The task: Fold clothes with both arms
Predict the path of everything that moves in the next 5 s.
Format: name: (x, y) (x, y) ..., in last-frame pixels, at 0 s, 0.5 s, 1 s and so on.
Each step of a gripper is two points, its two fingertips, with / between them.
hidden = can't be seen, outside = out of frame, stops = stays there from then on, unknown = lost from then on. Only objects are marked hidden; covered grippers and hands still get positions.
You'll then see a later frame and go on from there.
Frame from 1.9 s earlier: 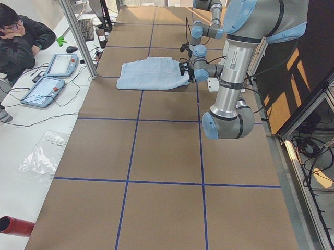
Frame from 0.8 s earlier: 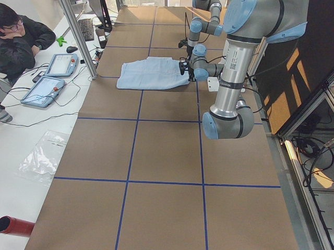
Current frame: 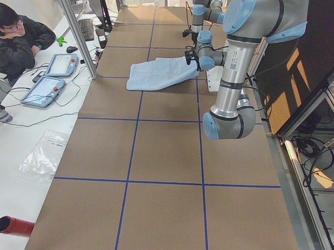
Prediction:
light blue shirt: (161, 73) (169, 74) (170, 74) (167, 75) (164, 76) stops
robot's left gripper: (199, 70)/(198, 70) (209, 62)/(209, 62) (195, 64)/(195, 64) (173, 68)/(173, 68) (158, 75)/(158, 75) (150, 79)/(150, 79) (147, 81)/(147, 81) (146, 84)/(145, 78) (146, 89)/(143, 77) (143, 100)/(143, 88) (132, 125)/(139, 113)
robot's right gripper: (196, 58)/(196, 58) (203, 52)/(203, 52) (189, 51)/(189, 51) (173, 52)/(173, 51) (161, 56)/(161, 56) (154, 63)/(154, 63) (152, 64)/(152, 64) (147, 63)/(152, 60) (146, 59)/(150, 54) (146, 39)/(147, 33) (149, 19)/(147, 13)

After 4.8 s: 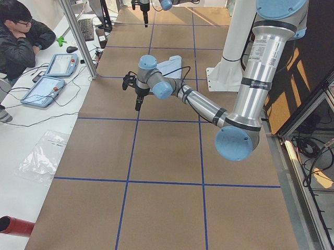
robot's left gripper: (137, 111)/(141, 99) (126, 147)/(136, 135) (132, 180)/(141, 164) (137, 189)/(144, 171) (143, 178)/(146, 160) (145, 175)/(148, 157) stops
robot's right gripper: (147, 27)/(145, 21) (154, 12)/(151, 7) (160, 8)/(158, 3) (164, 7)/(162, 2) (164, 7)/(163, 2) (165, 7)/(164, 2) stops

